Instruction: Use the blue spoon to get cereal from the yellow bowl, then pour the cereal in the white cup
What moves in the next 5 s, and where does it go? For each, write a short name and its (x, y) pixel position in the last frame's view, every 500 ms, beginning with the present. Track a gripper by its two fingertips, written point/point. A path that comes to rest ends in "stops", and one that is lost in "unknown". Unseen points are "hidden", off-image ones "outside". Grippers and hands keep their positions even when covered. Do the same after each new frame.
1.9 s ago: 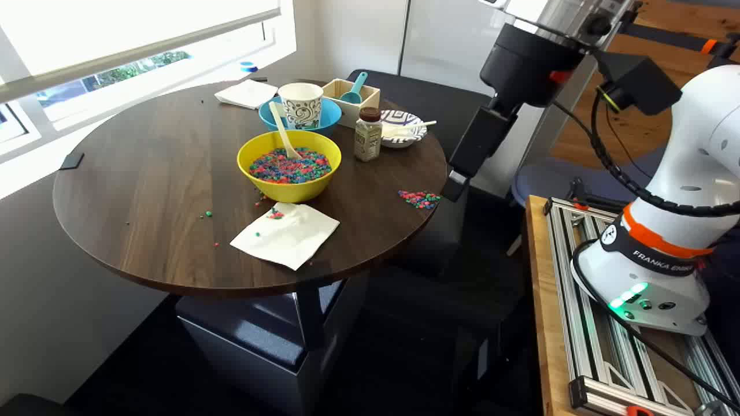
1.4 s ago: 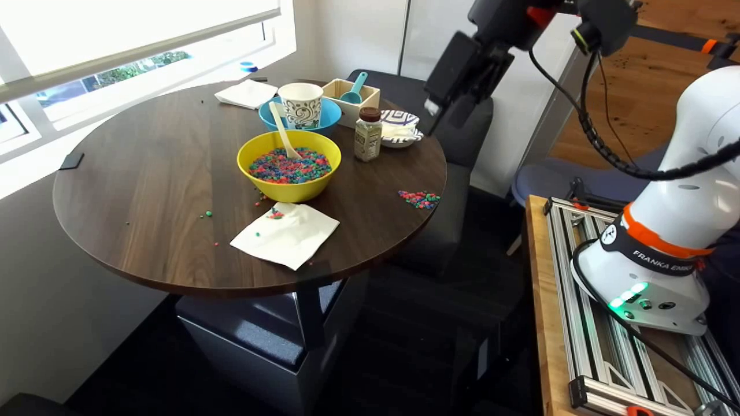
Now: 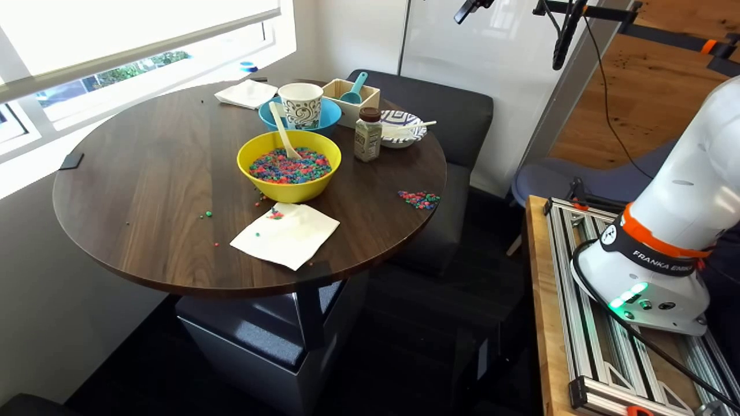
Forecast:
gripper: (455, 21)/outside (455, 12)/outside (435, 30)/(406, 13) (428, 33)/(399, 18) (419, 47)/(399, 22) (411, 77)/(393, 53) (404, 78)/(387, 53) (382, 87)/(371, 59) (375, 80)/(368, 50) (370, 84)/(368, 58) (365, 84)/(366, 62)

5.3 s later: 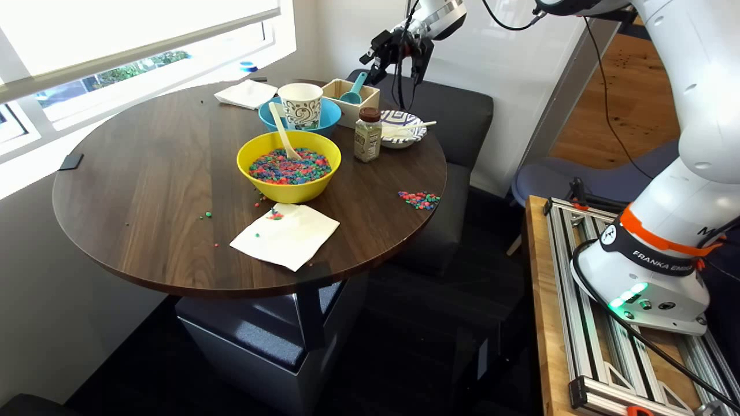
blue measuring spoon: (354, 92) (354, 92) (353, 87) (355, 70) (354, 61) (354, 52) (351, 54) (345, 73) (338, 99) (310, 106) (287, 126)
gripper: (362, 86)/(363, 65) (359, 83)/(359, 73) (359, 78)/(359, 76) (364, 46)/(364, 44) (360, 47)/(361, 45) (355, 28)/(355, 26) (361, 23)/(361, 21) (351, 35)/(352, 34) (337, 69)/(339, 70) (314, 63)/(316, 65) (289, 98)/(291, 100)

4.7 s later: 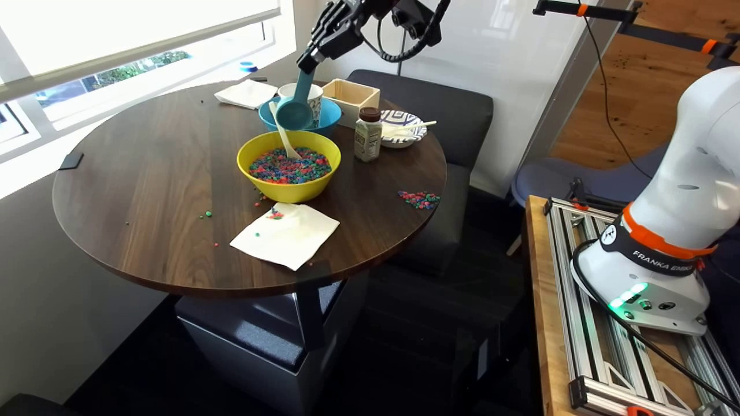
blue measuring spoon: (297, 103) (282, 138) (281, 149) (284, 150) (287, 146) (289, 149) (288, 155) (289, 157) (291, 157) (291, 155) (290, 151)
gripper: (302, 70)/(303, 72) (286, 111)/(287, 114) (284, 133)/(286, 136) (284, 122)/(284, 123) (290, 114)/(289, 115) (291, 118)/(290, 118) (290, 126)/(289, 126) stops

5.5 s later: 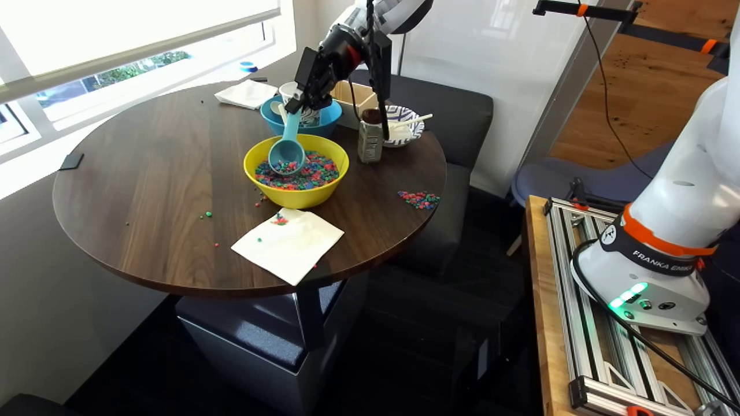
blue measuring spoon: (288, 146) (295, 110) (303, 74) (298, 62) (296, 53) (295, 47) (297, 58) (299, 69) (291, 70) (291, 69) (295, 61)
gripper: (293, 118)/(292, 116) (297, 100)/(296, 96) (309, 53)/(309, 48) (309, 40)/(309, 35) (308, 17)/(307, 12) (310, 28)/(309, 25) (311, 45)/(310, 42) (308, 40)/(307, 38) (298, 39)/(297, 39) (297, 39)/(297, 40) (303, 29)/(305, 30)

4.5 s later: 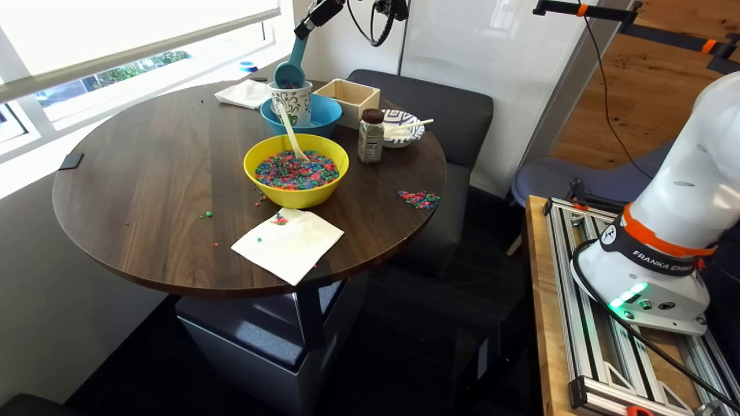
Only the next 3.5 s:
blue measuring spoon: (291, 69) (295, 61) (293, 61) (294, 58) (309, 47) (338, 53) (349, 76) (352, 85)
gripper: (298, 38)/(298, 39) (304, 29)/(305, 30) (308, 37)/(310, 39) (303, 25)/(305, 27) (316, 8)/(317, 9) (351, 28)/(351, 27) (361, 58)/(360, 56) (357, 65)/(355, 62)

